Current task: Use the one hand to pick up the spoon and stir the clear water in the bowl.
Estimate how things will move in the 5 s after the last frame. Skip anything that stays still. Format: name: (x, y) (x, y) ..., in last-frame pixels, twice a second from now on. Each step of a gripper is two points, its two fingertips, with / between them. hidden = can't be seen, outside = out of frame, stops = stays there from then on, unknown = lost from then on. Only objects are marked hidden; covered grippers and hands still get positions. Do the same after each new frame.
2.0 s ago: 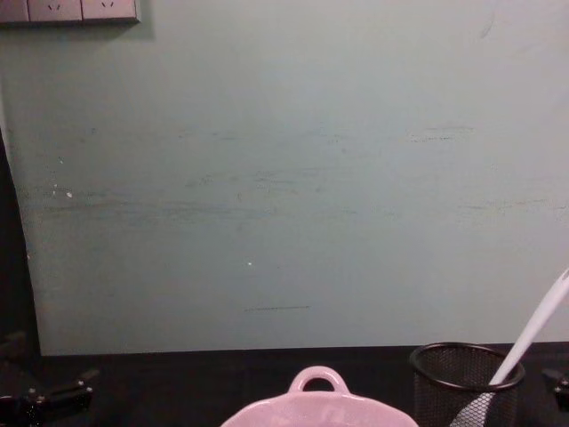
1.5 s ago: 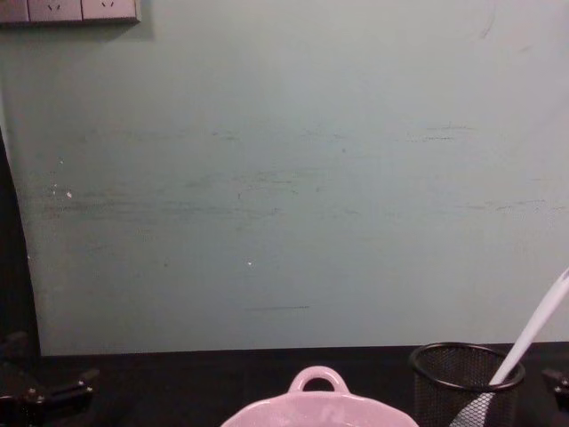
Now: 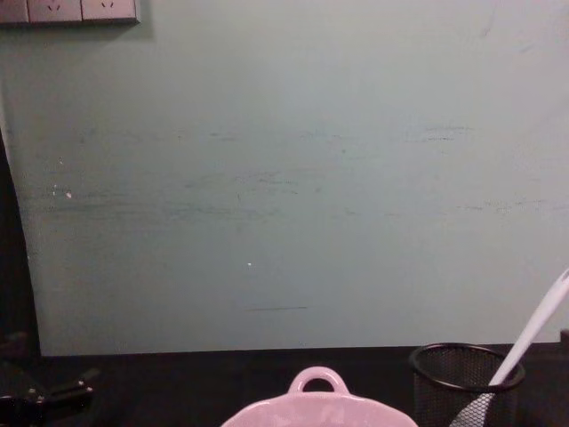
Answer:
white silicone spatula: (505, 369) (505, 369) (505, 369) (505, 369) (505, 369) (505, 368) (505, 359) (508, 314) (503, 243) (423, 205) (325, 310)
robot's right gripper: outside (542, 304)/outside (512, 288)/outside (498, 287)/(565, 318) (501, 289)/(558, 315) (517, 296)/(543, 308) (528, 301)/(537, 305) (515, 248)/(525, 248) (509, 163)/(518, 162) (417, 96)/(425, 96) (304, 226)/(312, 223)

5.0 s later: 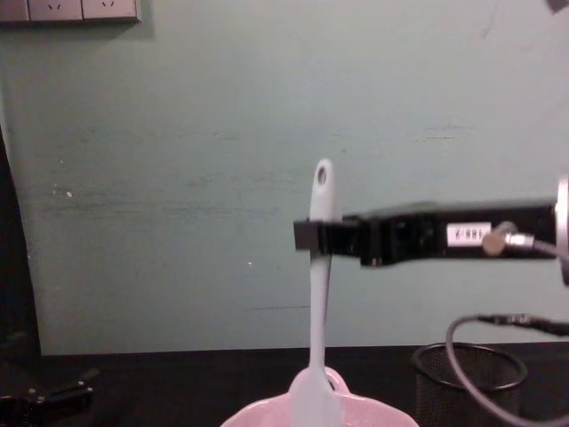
white silicone spatula: (318, 317) (319, 360) (297, 370) (312, 356) (331, 362) (297, 371) (287, 368) (332, 360) (334, 361) (297, 371) (299, 363)
robot's right gripper: (303, 231)/(311, 229) (316, 285)/(323, 280) (269, 297)/(278, 293) (299, 275)/(307, 271) (329, 281)/(337, 276) (271, 302)/(280, 297) (270, 276)/(279, 273) (318, 269)/(327, 265) (327, 282)/(336, 277) (281, 292)/(291, 289) (289, 280)/(298, 277)

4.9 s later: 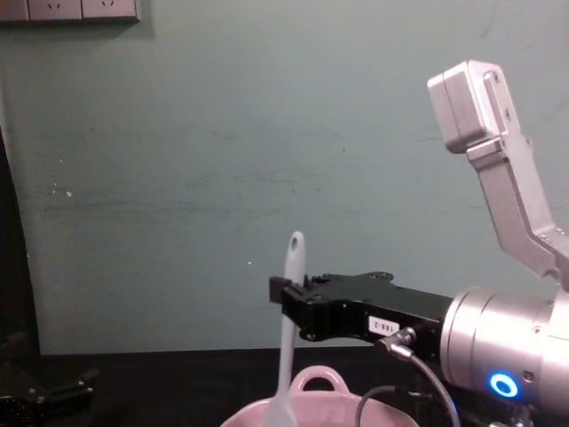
white silicone spatula: (285, 366) (337, 354) (338, 376) (290, 387) (299, 368) (337, 369) (320, 374) (286, 376) (299, 375) (336, 375) (317, 382)
robot's right gripper: (277, 286)/(287, 283) (326, 277)/(335, 273) (332, 294)/(341, 290) (268, 304)/(278, 300) (291, 284)/(300, 280) (341, 283)/(350, 278) (312, 290)/(321, 286) (265, 297)/(274, 294) (290, 285)/(299, 282) (337, 285)/(346, 281) (314, 303)/(323, 299)

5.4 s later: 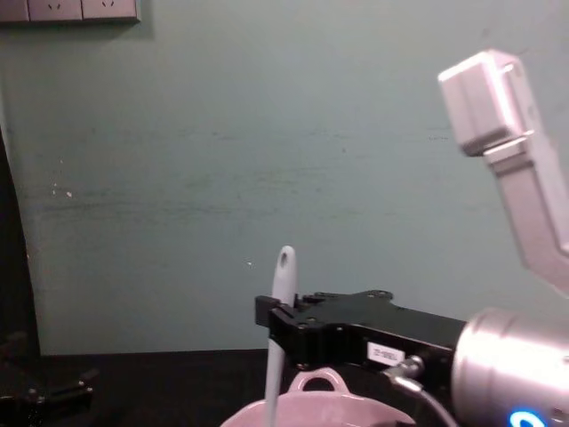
white silicone spatula: (272, 391) (293, 369) (344, 364) (301, 377) (269, 374) (318, 346) (357, 363) (316, 384) (287, 383) (322, 354) (362, 373)
robot's right gripper: (263, 306)/(273, 302) (281, 291)/(291, 287) (332, 286)/(341, 282) (302, 301)/(312, 297) (261, 290)/(272, 287) (312, 266)/(322, 264) (352, 281)/(361, 278) (309, 296)/(320, 292) (264, 307)/(275, 305) (315, 277)/(325, 275) (352, 290)/(362, 287)

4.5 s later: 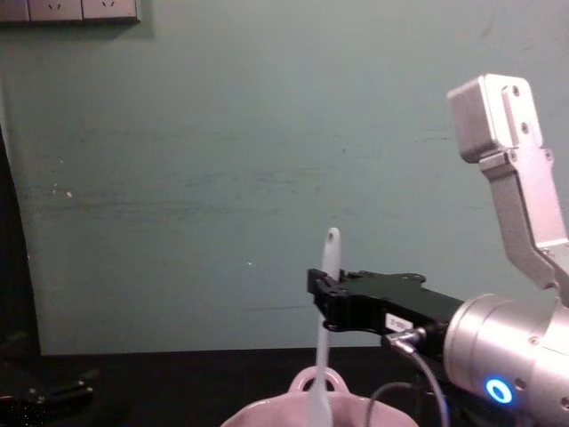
white silicone spatula: (322, 354) (362, 373) (308, 394) (277, 382) (334, 361) (337, 386) (336, 374) (362, 328) (429, 270) (500, 249) (521, 281)
robot's right gripper: (315, 277)/(325, 275) (352, 290)/(362, 287) (299, 309)/(309, 306) (269, 297)/(280, 294) (326, 282)/(337, 280) (333, 302)/(343, 299) (306, 301)/(317, 299) (371, 240)/(381, 241) (456, 157)/(465, 162) (548, 153)/(557, 159) (566, 199)/outside

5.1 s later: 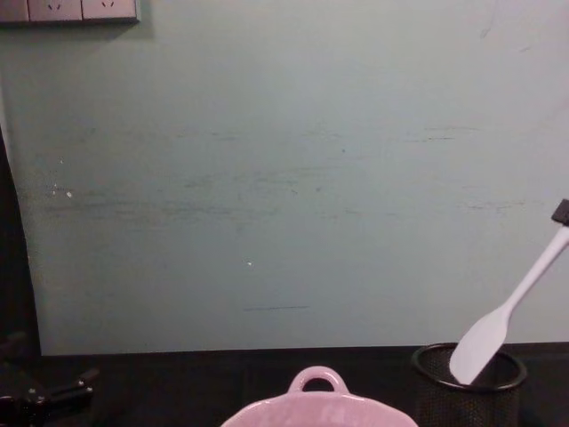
white silicone spatula: (523, 290) (512, 331) (511, 357) (508, 372) (502, 370) (496, 368) (497, 368) (503, 370) (506, 370) stops
robot's right gripper: (565, 210)/outside (548, 256)/(557, 261) (546, 288)/(555, 294) (546, 302)/(555, 308) (536, 299)/(544, 304) (522, 298)/(531, 304) (523, 303)/(532, 308) (529, 303)/(539, 308) (531, 303)/(540, 309) (515, 295)/(550, 316) (512, 274)/outside

